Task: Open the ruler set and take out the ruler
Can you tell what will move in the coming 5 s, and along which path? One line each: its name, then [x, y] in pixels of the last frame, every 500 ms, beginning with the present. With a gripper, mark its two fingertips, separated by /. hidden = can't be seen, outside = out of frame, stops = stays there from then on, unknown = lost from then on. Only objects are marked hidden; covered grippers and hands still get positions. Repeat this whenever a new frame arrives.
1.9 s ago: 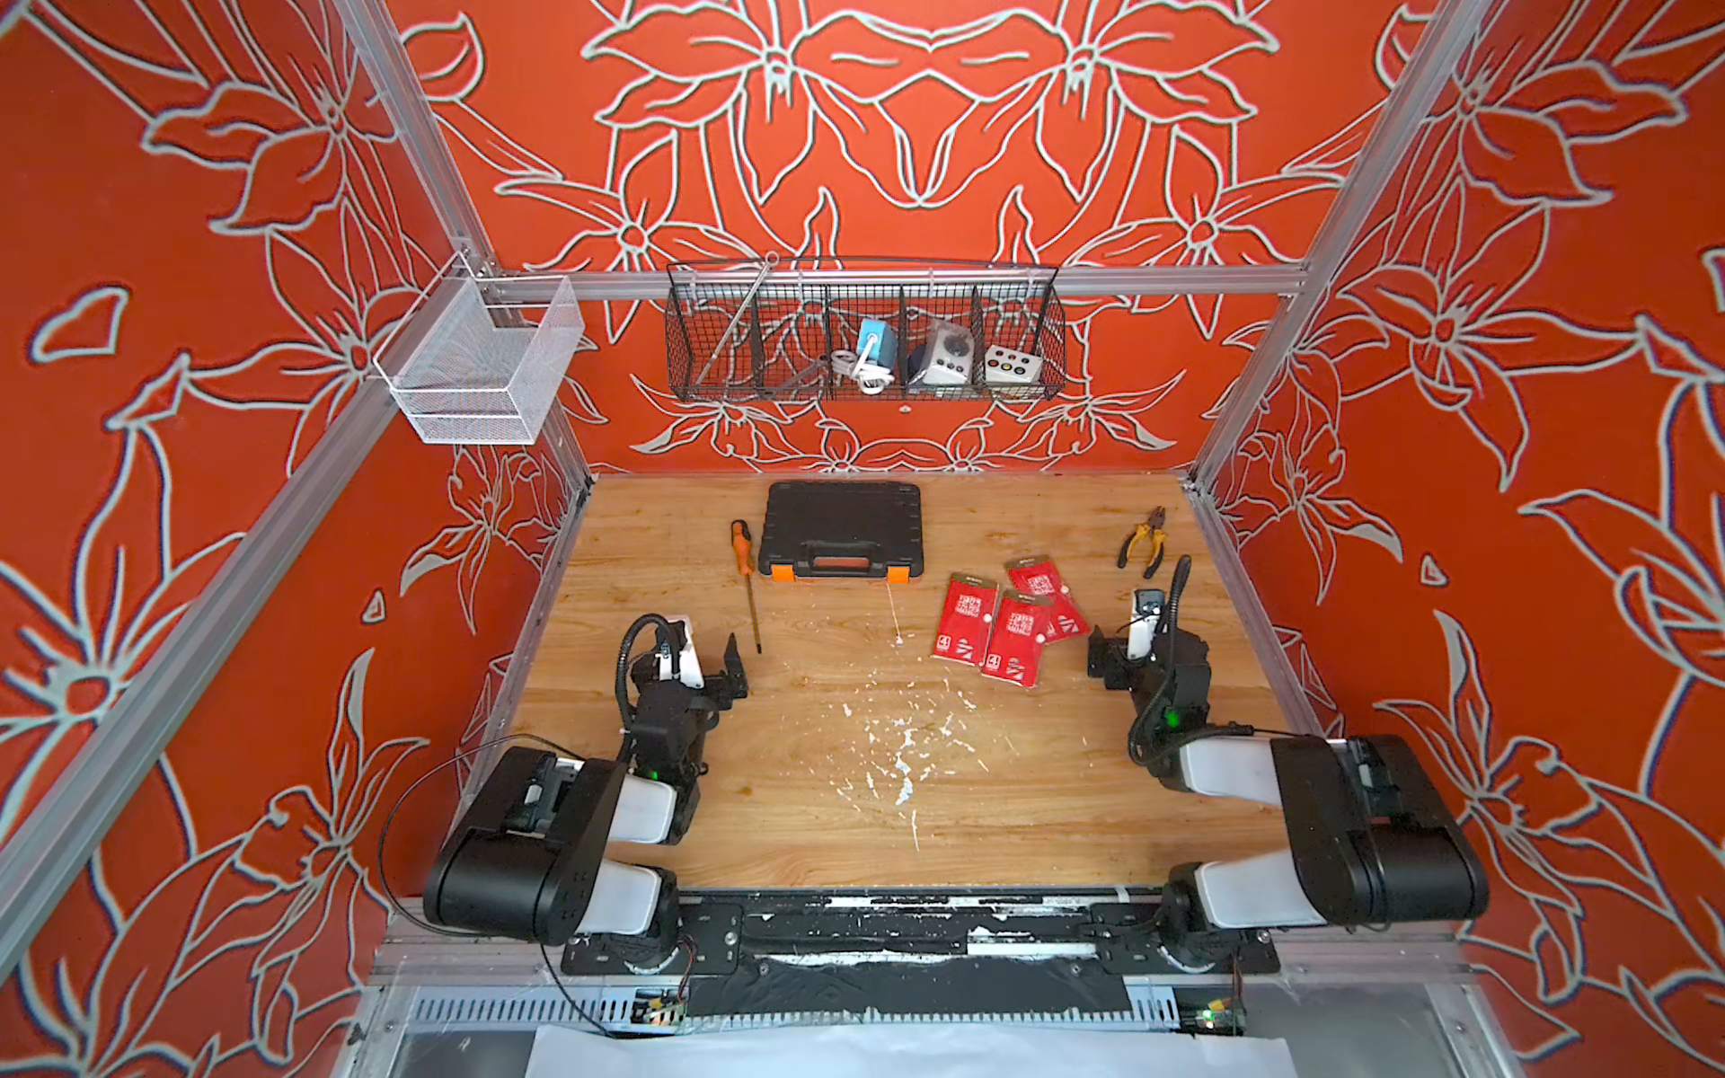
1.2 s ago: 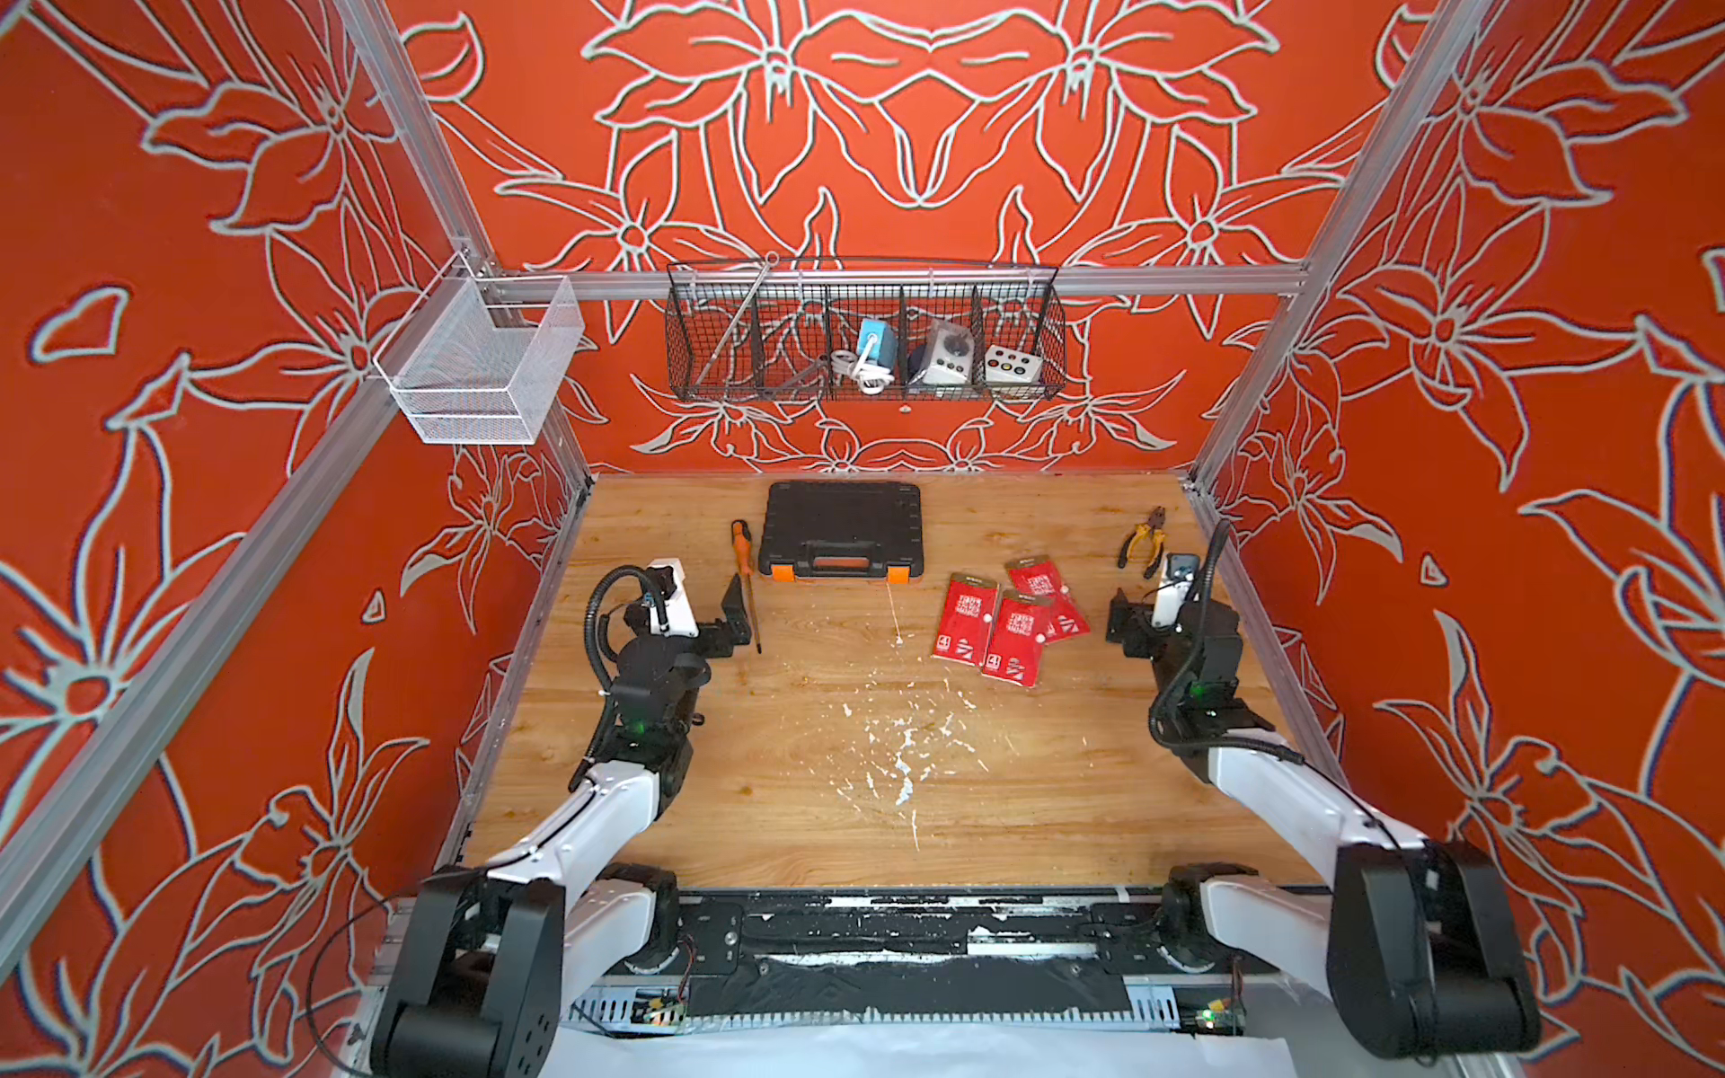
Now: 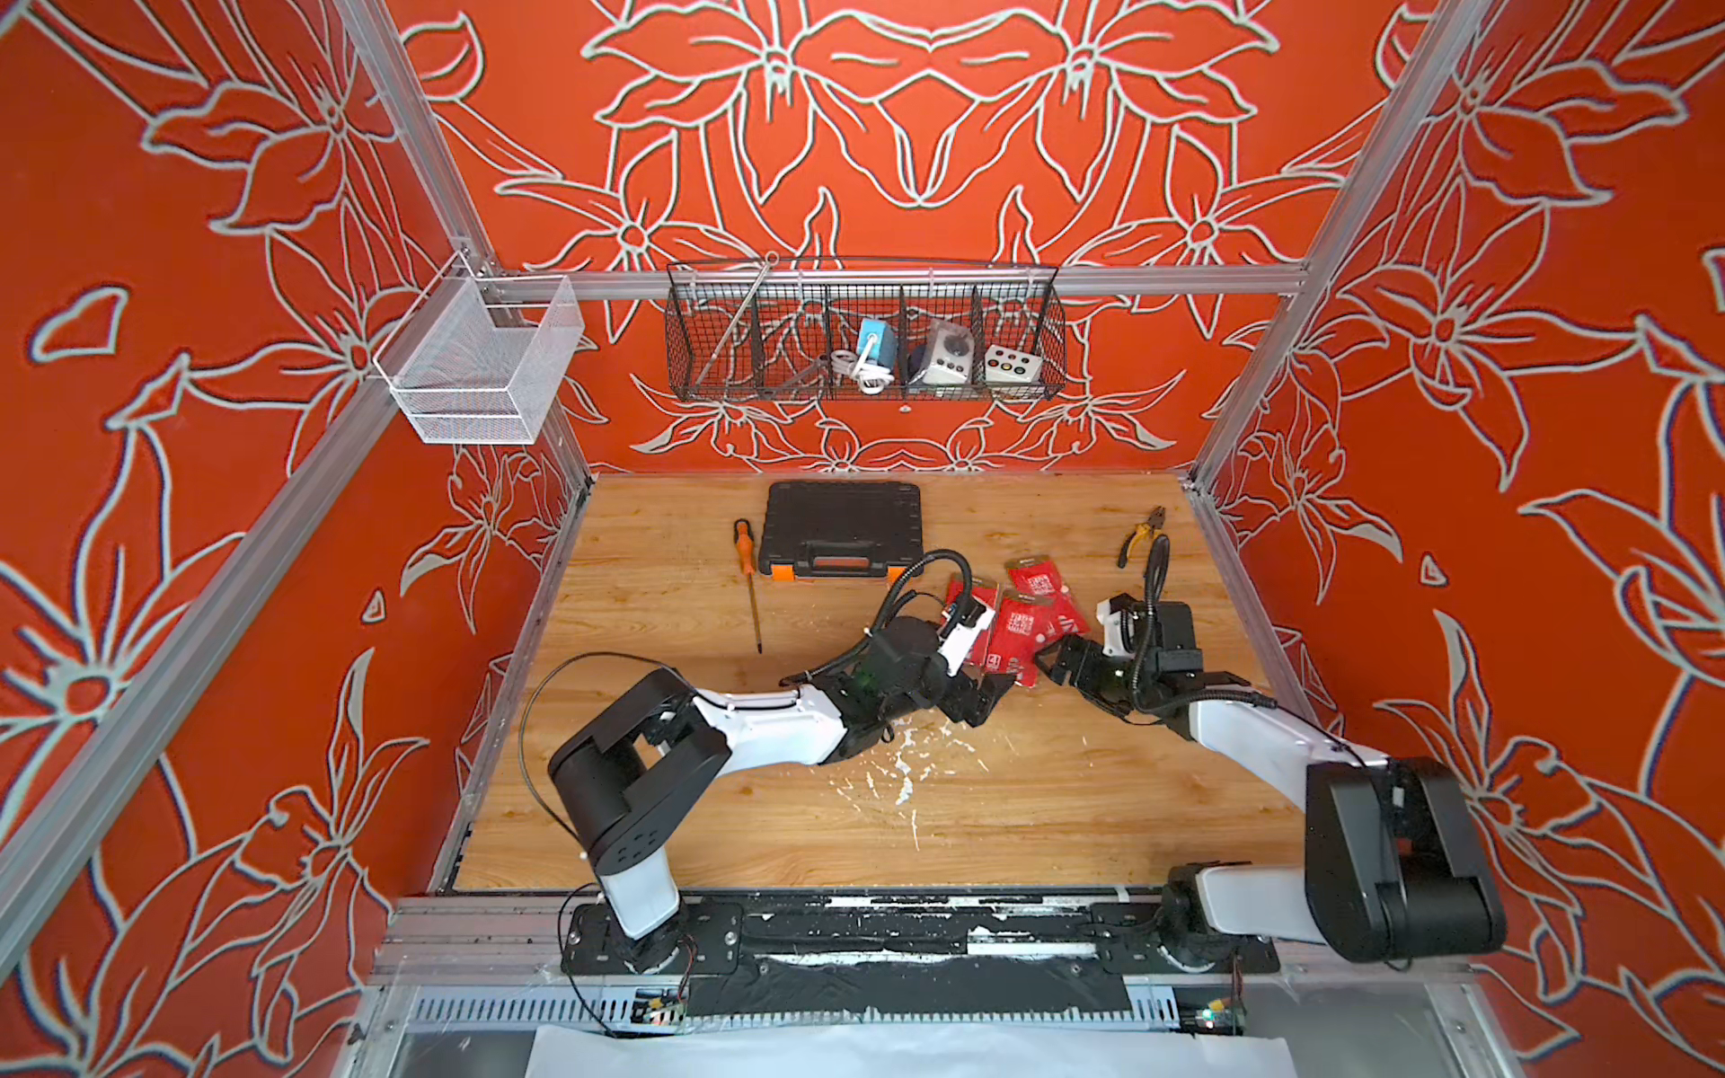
red ruler set pouch: [1016, 639] [1013, 636] [1005, 633] [1017, 614] [1018, 587] [1003, 596] [999, 605] [998, 599] [991, 601] stops
robot's left gripper: [969, 640]/[1011, 677] [976, 649]/[1010, 678] [972, 650]/[1005, 679] [951, 632]/[983, 659] [962, 634]/[987, 657] [972, 623]/[993, 643] [989, 609]/[1006, 626] [963, 610]/[980, 625] [969, 600]/[984, 616] [977, 606]/[986, 619] [981, 612]/[982, 614]
robot's right gripper: [1034, 658]/[1073, 681] [1010, 651]/[1037, 670] [1017, 656]/[1022, 660] [1037, 637]/[1037, 637] [1048, 610]/[1048, 610] [1033, 627]/[1033, 627] stops

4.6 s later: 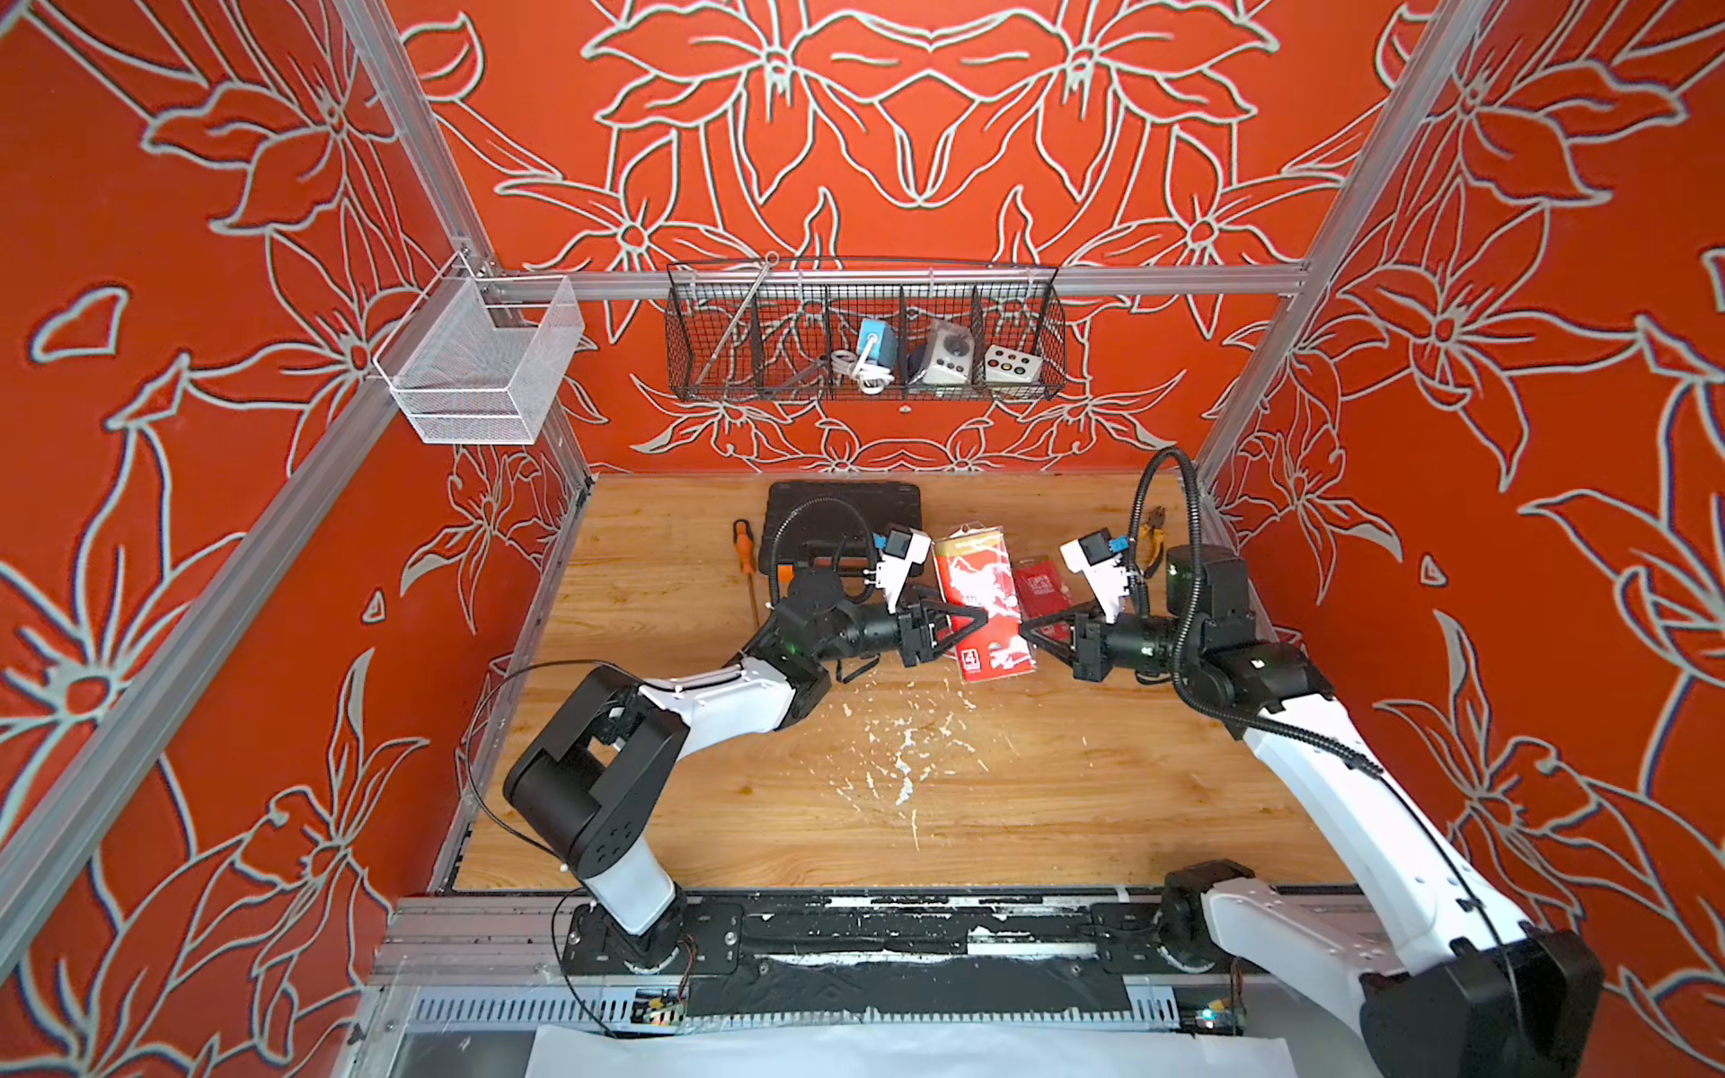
robot's right gripper: [1020, 629]/[1020, 629] [1019, 628]/[1032, 622] [1009, 621]/[1039, 610] [1002, 614]/[1032, 605] [1015, 597]/[1022, 595] [1020, 601]/[1020, 601] [1063, 595]/[1063, 595] [1011, 624]/[1048, 605] [1005, 626]/[1029, 614] [1014, 627]/[1025, 621] [1015, 626]/[1015, 626]

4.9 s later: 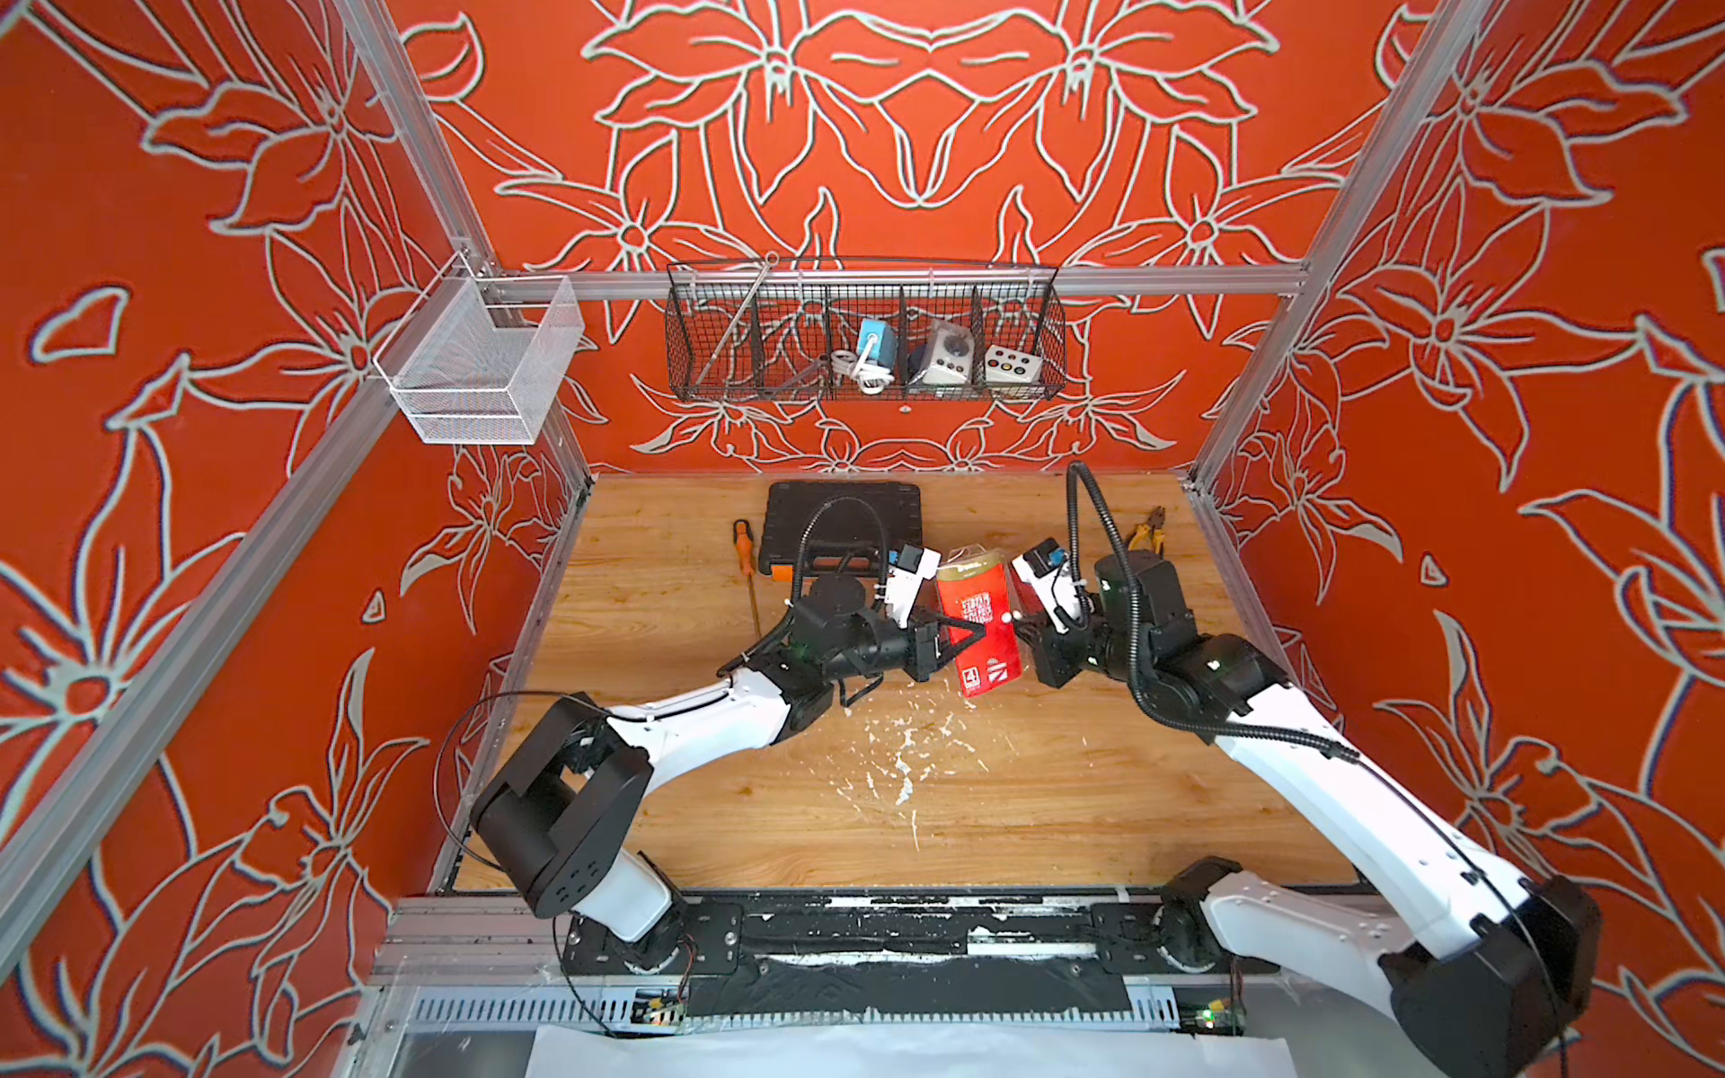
red ruler set pouch: [978, 625] [974, 631] [976, 655] [952, 633] [946, 628] [941, 625] [943, 628] [949, 633] stops
robot's left gripper: [981, 631]/[982, 632] [951, 618]/[969, 626] [918, 605]/[945, 613] [933, 620]/[944, 625] [941, 640]/[941, 640] [933, 641]/[934, 642] [936, 632]/[945, 636] [945, 633]/[954, 637] [957, 629]/[961, 630] [957, 633]/[965, 636] [958, 641]/[964, 644]
robot's right gripper: [1013, 626]/[1013, 626] [1008, 646]/[1008, 646] [989, 671]/[989, 671] [959, 651]/[959, 651] [949, 644]/[949, 644] [953, 646]/[953, 646] [954, 648]/[954, 648] stops

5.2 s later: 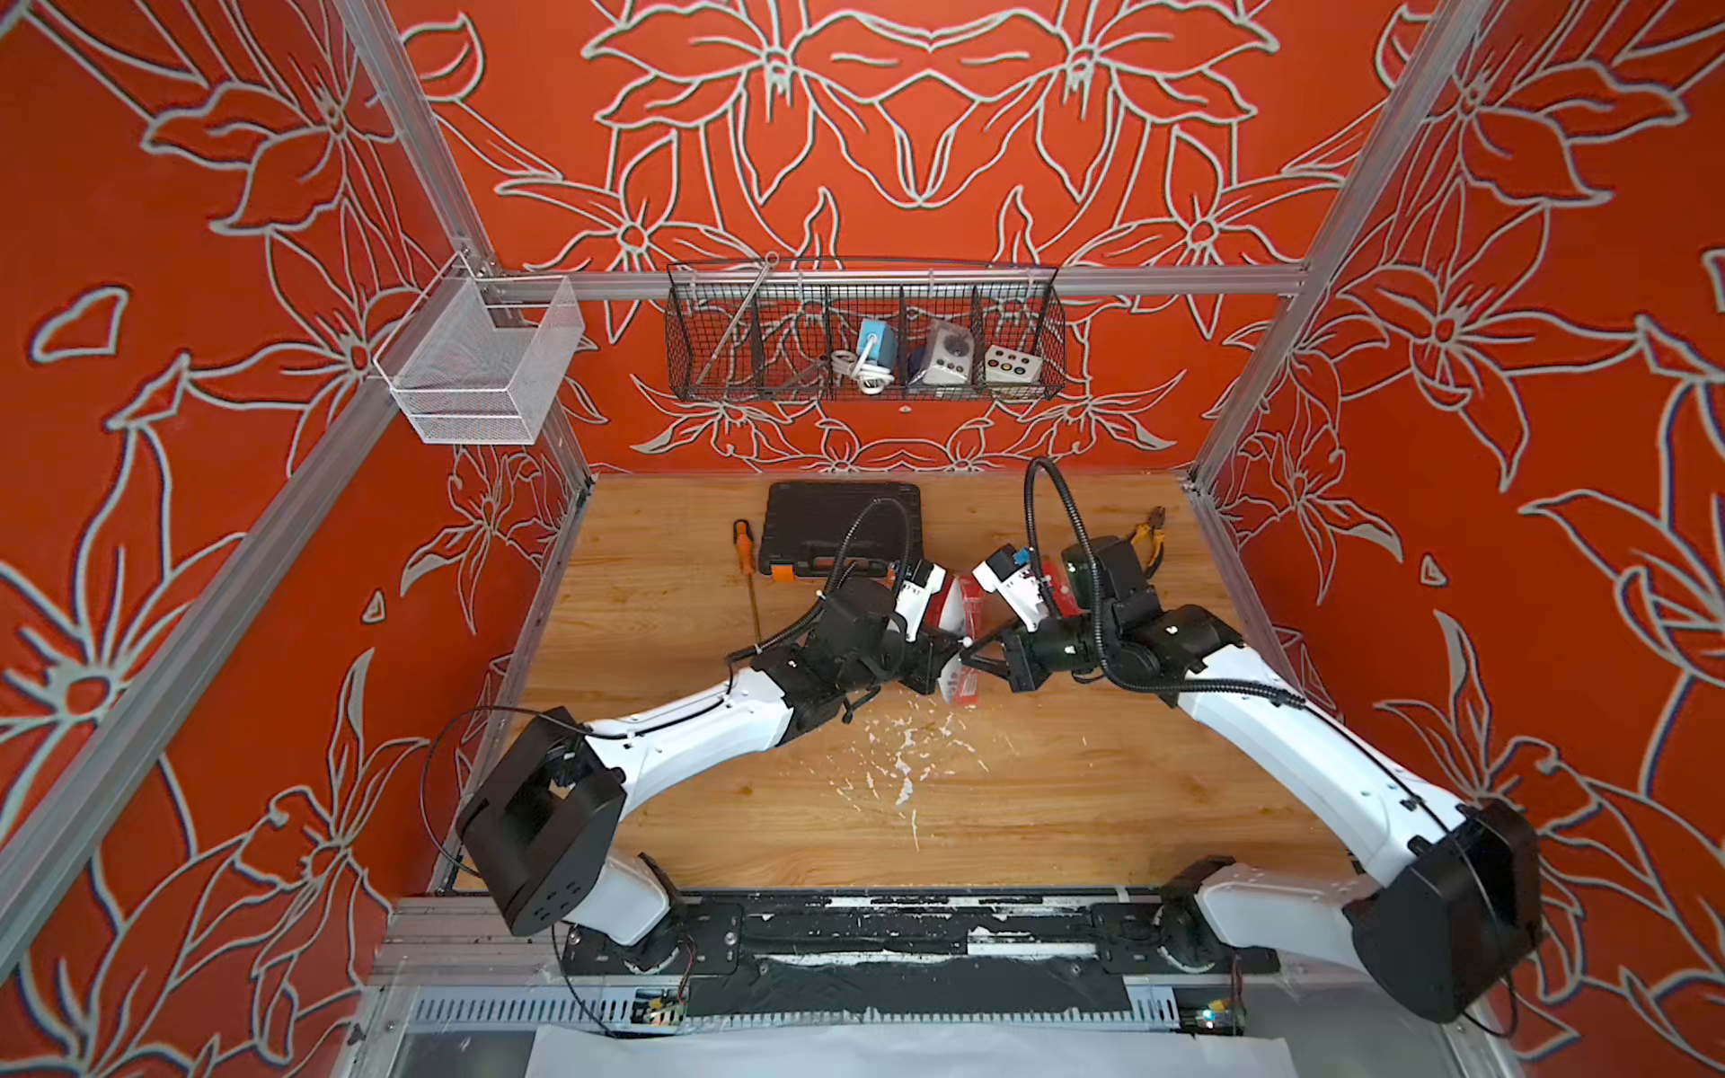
clear straight ruler: hidden [951, 627] [910, 618] [857, 633] [829, 651] [826, 662] [829, 670] [830, 671] hidden hidden hidden
robot's left gripper: [958, 640]/[961, 642] [955, 629]/[955, 629] [921, 625]/[921, 625] [836, 635]/[836, 635] [811, 648]/[811, 648] [811, 666]/[811, 666] [797, 666]/[809, 660] [895, 623]/[902, 624] [974, 643]/[974, 643] [979, 650]/[979, 650] [976, 650]/[986, 654]

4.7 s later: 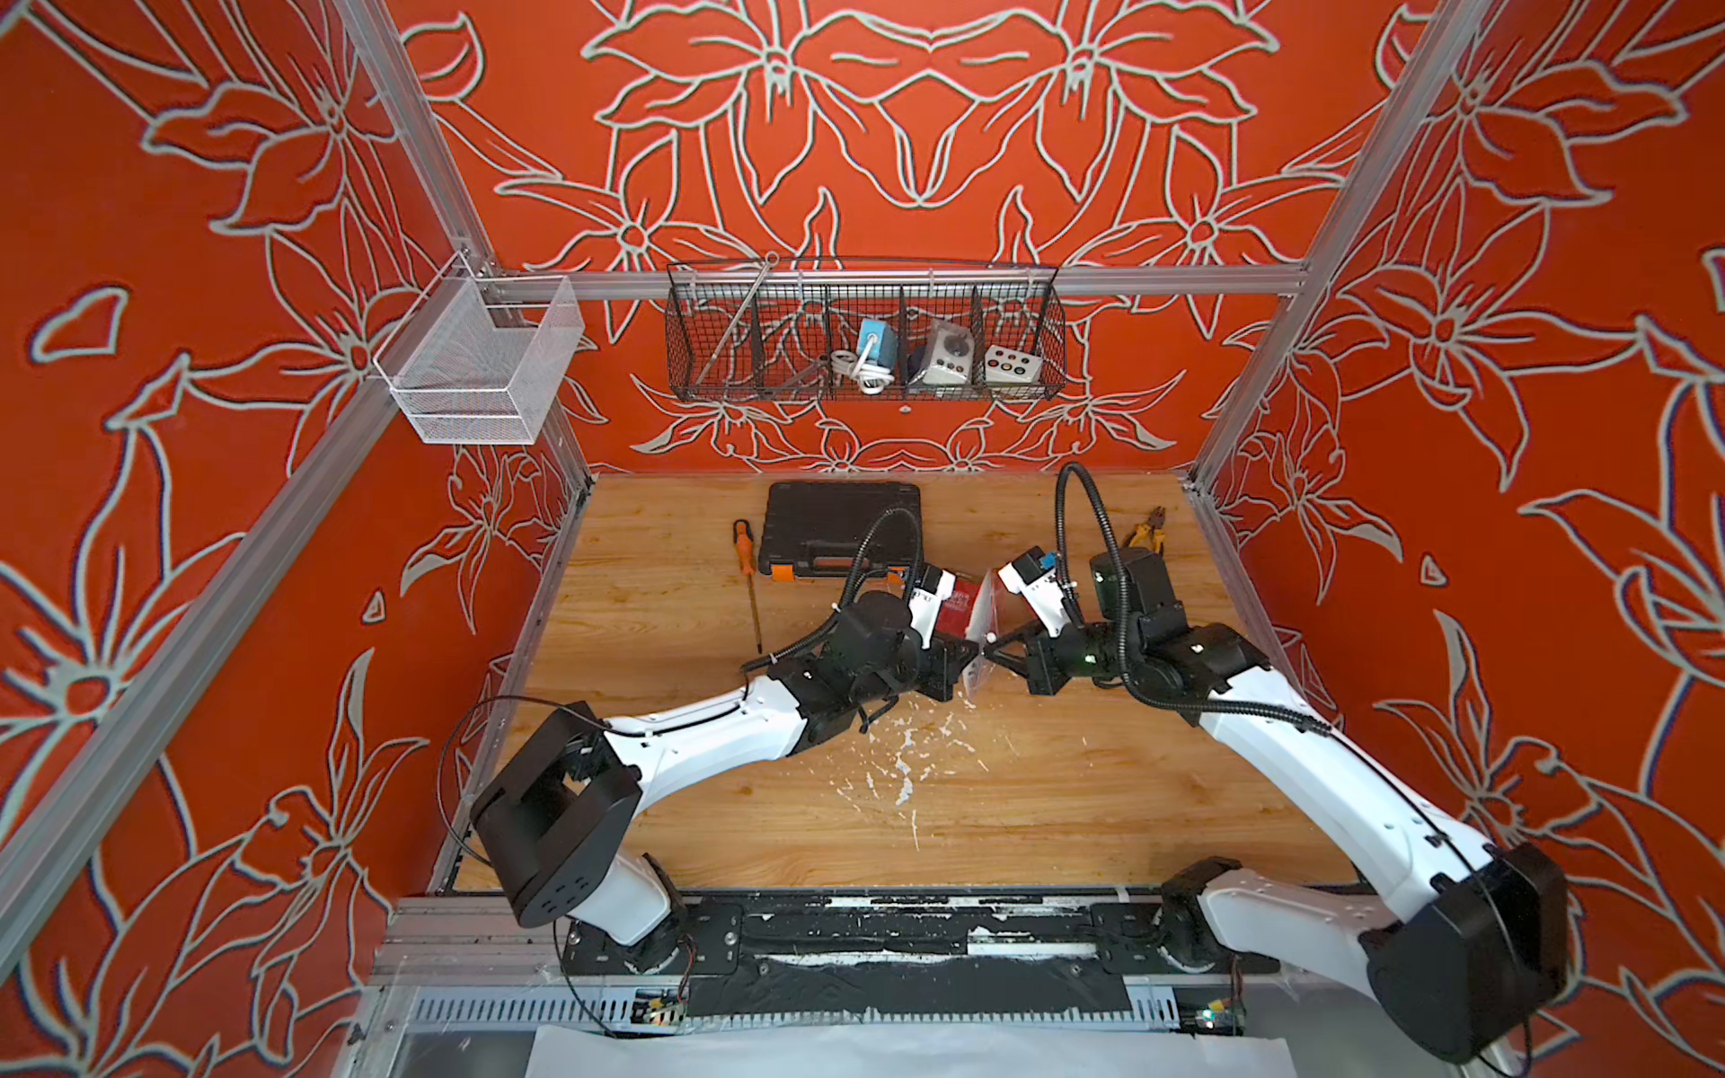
clear protractor: hidden hidden hidden hidden hidden [970, 643] [954, 624] [898, 614] [888, 641] [878, 668] [878, 680]
robot's left gripper: [978, 650]/[978, 650] [970, 652]/[987, 659] [981, 658]/[990, 662] [983, 660]/[983, 660] [972, 652]/[972, 652] [972, 648]/[972, 648] [964, 633]/[964, 633] [881, 612]/[881, 612] [861, 657]/[861, 657] stops

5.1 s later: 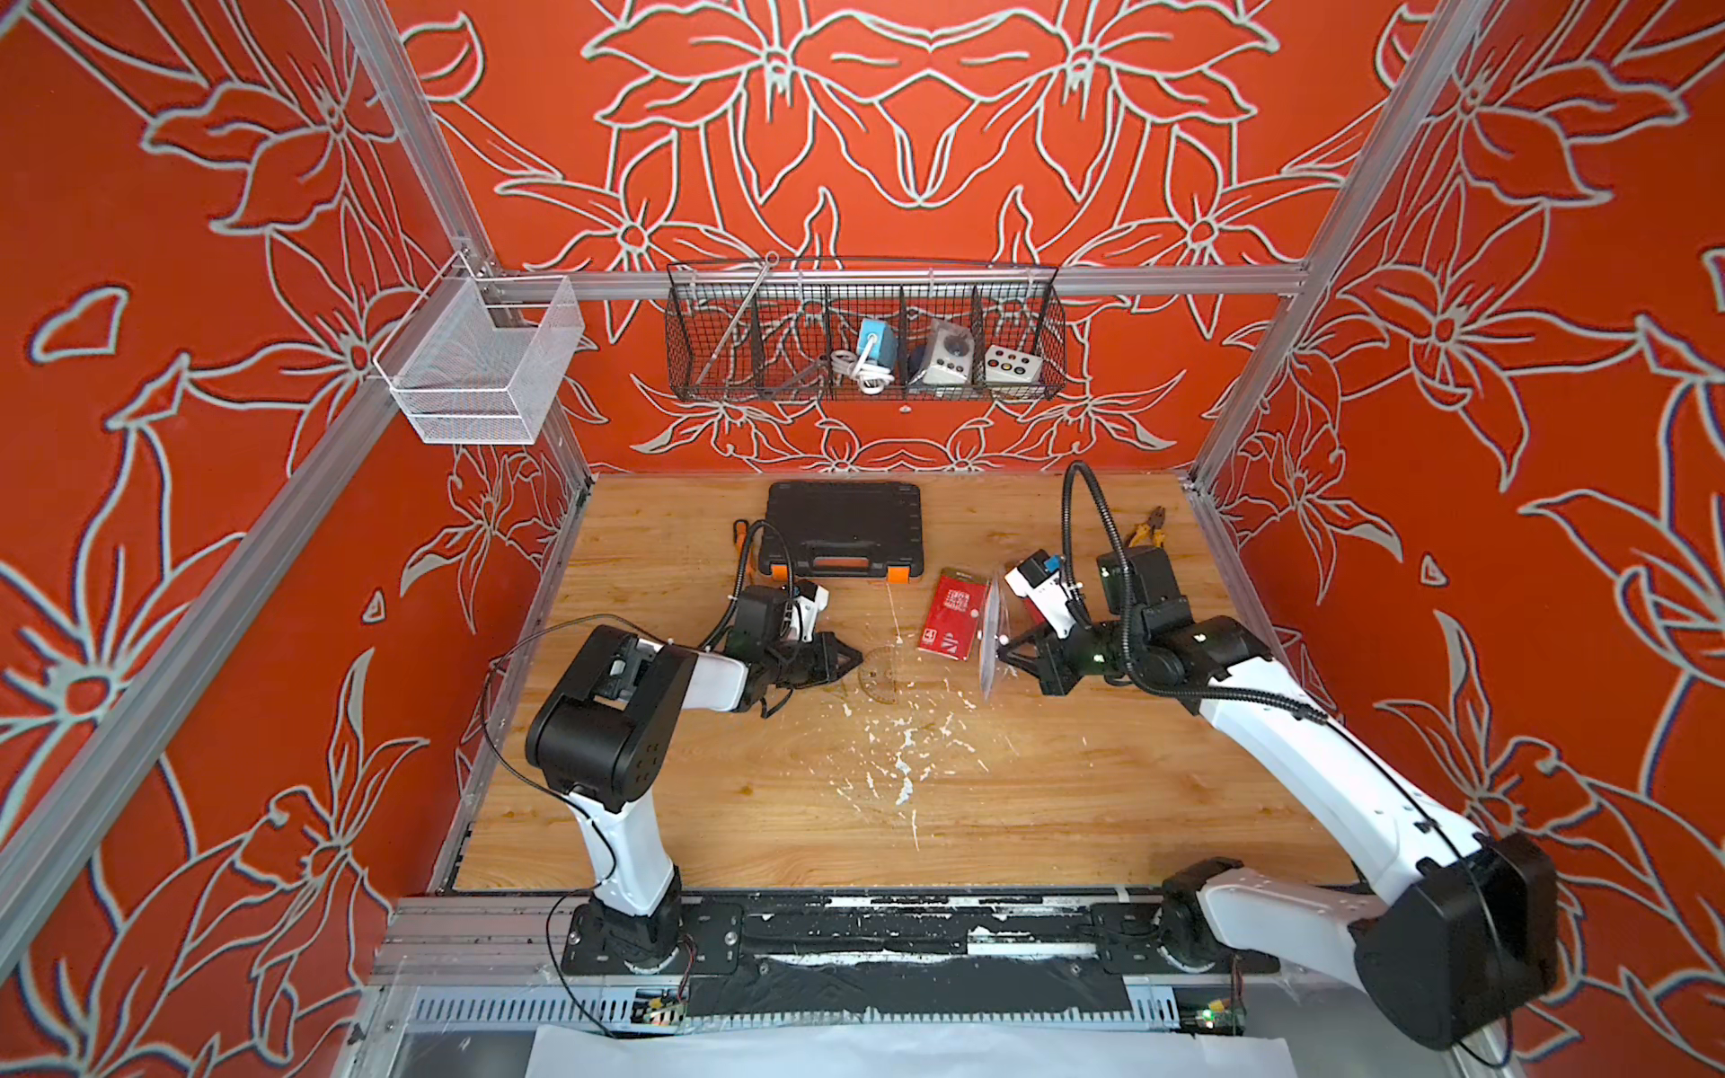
red ruler set pouch: [989, 639] [989, 639] [989, 639] [989, 638] [990, 635] [991, 634] [994, 632] [998, 630] [1004, 628] [1013, 627] [1022, 626]
clear triangle ruler: hidden hidden hidden hidden hidden hidden hidden [987, 642] [977, 646] [961, 670] [945, 694]
robot's left gripper: [857, 660]/[861, 659] [859, 635]/[868, 634] [952, 636]/[956, 638] [994, 654]/[996, 655] [986, 656]/[988, 657] [992, 654]/[1001, 657] [1002, 663]/[1003, 663] [1000, 655]/[1000, 655] [975, 641]/[975, 641] [933, 674]/[933, 674] [928, 700]/[928, 700]

